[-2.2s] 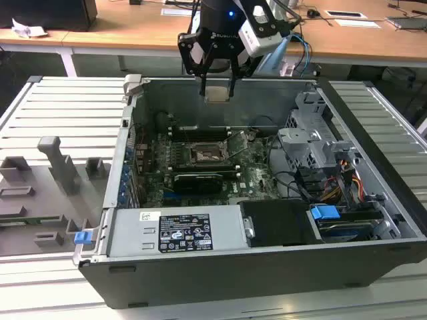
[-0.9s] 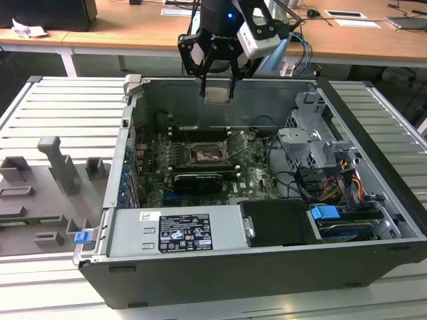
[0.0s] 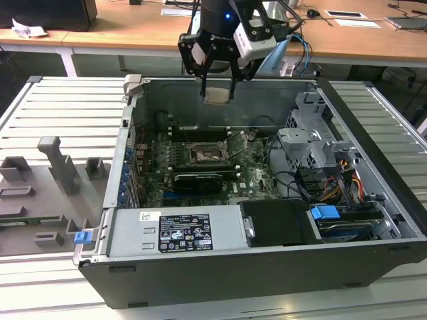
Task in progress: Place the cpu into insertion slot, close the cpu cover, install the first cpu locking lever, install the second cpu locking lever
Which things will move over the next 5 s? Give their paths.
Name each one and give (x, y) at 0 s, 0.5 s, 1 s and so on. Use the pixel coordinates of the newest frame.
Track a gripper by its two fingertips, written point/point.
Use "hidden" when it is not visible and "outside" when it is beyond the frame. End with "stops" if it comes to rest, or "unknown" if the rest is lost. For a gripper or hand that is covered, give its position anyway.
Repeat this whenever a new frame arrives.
gripper: (229, 100)/(205, 98) (229, 100)/(205, 98) (229, 101)/(206, 98) (229, 102)/(206, 98) (229, 103)/(206, 99) (229, 103)/(206, 100) (230, 105)/(207, 100) stops

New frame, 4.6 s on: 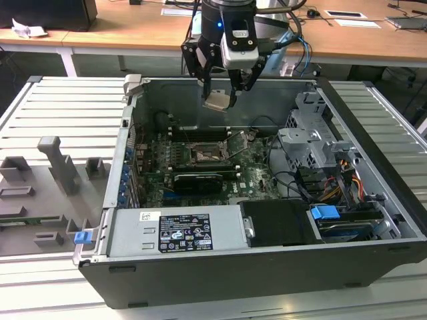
silver square CPU: (218, 101) (218, 102) (218, 103) (219, 103) (219, 104) (219, 105) (220, 107) (220, 110) (220, 111) stops
gripper: (230, 108)/(208, 101) (230, 108)/(209, 101) (231, 109)/(210, 101) (231, 110)/(211, 102) (231, 112)/(212, 102) (231, 113)/(214, 103) (231, 116)/(215, 104) (230, 119)/(217, 106) (229, 122)/(218, 108) stops

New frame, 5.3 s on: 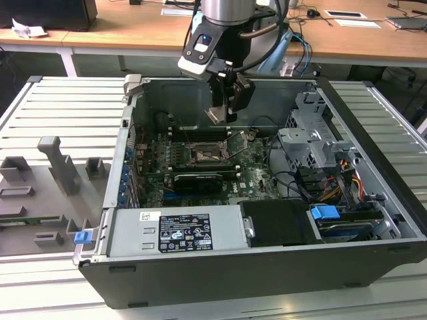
silver square CPU: (220, 113) (220, 115) (220, 116) (221, 117) (221, 120) (221, 123) (221, 125) (220, 127) (220, 129) (219, 133) (218, 136)
gripper: (229, 124)/(218, 111) (229, 125)/(219, 112) (228, 127)/(220, 113) (227, 128)/(221, 114) (227, 131)/(221, 117) (225, 134)/(221, 120) (224, 137)/(222, 122) (223, 138)/(221, 124) (222, 142)/(220, 127) (222, 144)/(220, 130) (220, 148)/(218, 133)

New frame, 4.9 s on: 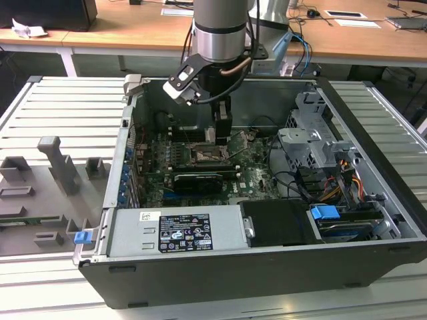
silver square CPU: (218, 135) (218, 138) (217, 139) (217, 141) (216, 142) (216, 143) (215, 144) (215, 144) (214, 145) (213, 146) (211, 148)
gripper: (220, 147)/(218, 133) (220, 149)/(218, 134) (220, 150)/(217, 135) (219, 151)/(217, 136) (219, 152)/(217, 138) (219, 154)/(216, 139) (218, 155)/(215, 140) (217, 155)/(215, 140) (217, 155)/(215, 141) (215, 156)/(213, 142) (211, 158)/(209, 144)

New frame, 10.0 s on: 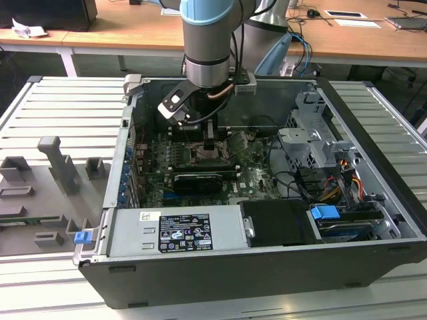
gripper: (209, 151)/(209, 151) (211, 151)/(211, 151) (214, 150)/(214, 150) (216, 150)/(216, 149) (216, 145)/(216, 145) (216, 142)/(216, 142) (219, 142)/(219, 141) (221, 140)/(221, 140) (226, 139)/(226, 139) (229, 139)/(229, 139) (233, 138)/(233, 138)

